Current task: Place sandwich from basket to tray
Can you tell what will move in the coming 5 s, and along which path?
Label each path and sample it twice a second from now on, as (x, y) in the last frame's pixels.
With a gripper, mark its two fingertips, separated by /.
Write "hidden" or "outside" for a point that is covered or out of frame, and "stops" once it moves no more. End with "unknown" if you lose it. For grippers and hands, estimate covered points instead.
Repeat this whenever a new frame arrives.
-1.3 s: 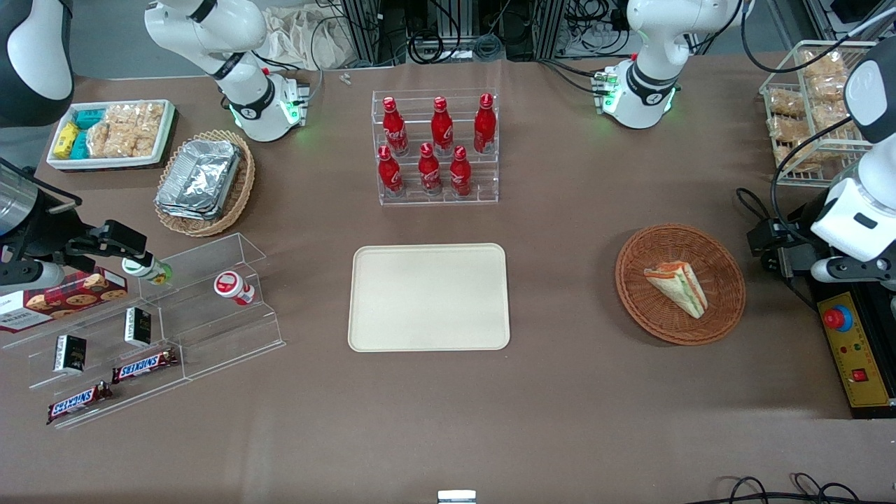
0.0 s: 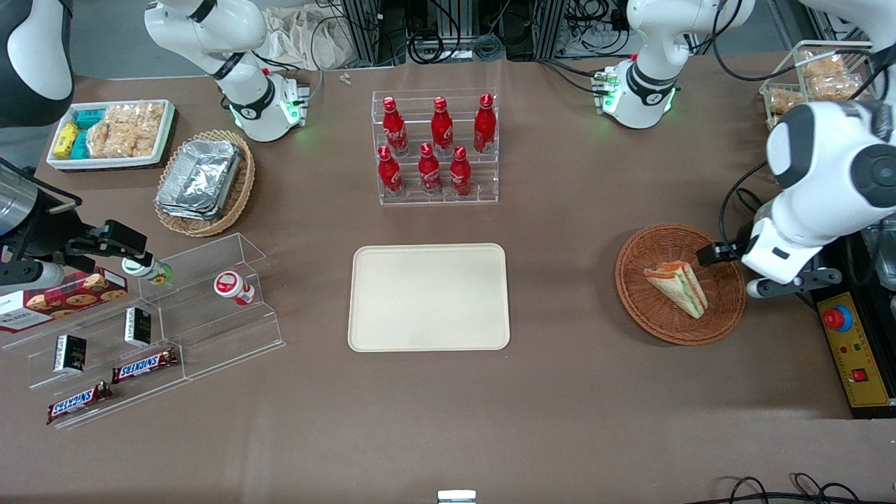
triangular sandwich: (678, 287) (678, 287) (678, 287) (680, 287) (708, 268) (671, 262) (626, 258) (544, 267) (494, 289) (488, 295) (485, 299)
gripper: (703, 265)/(749, 256) (682, 276)/(718, 259) (669, 287)/(699, 267) (677, 292)/(690, 279) (709, 271)/(717, 263) (719, 252)/(725, 247) (632, 252)/(639, 249) (541, 249)/(548, 249) (488, 275)/(495, 275) (483, 290)/(488, 290) (475, 292)/(497, 292)

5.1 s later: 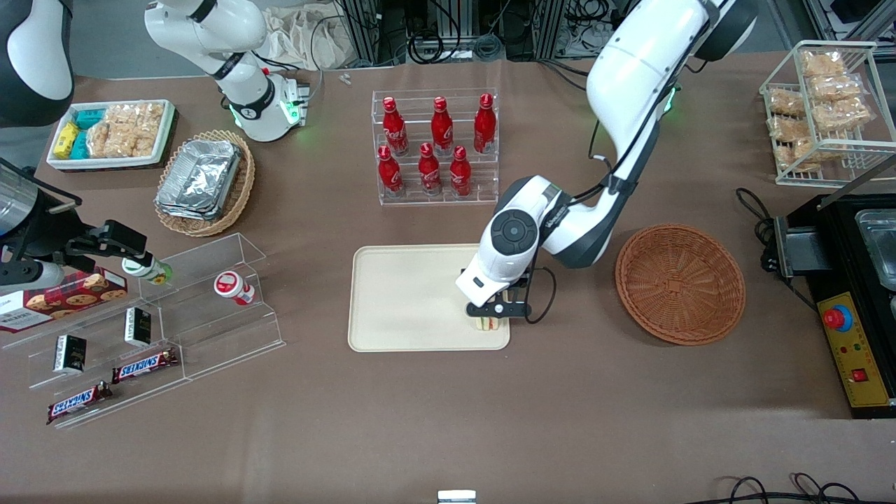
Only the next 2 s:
gripper: (476, 289)/(504, 290) (532, 278)/(577, 275) (611, 268)/(662, 265) (644, 257)/(698, 254) (664, 260)/(718, 253)

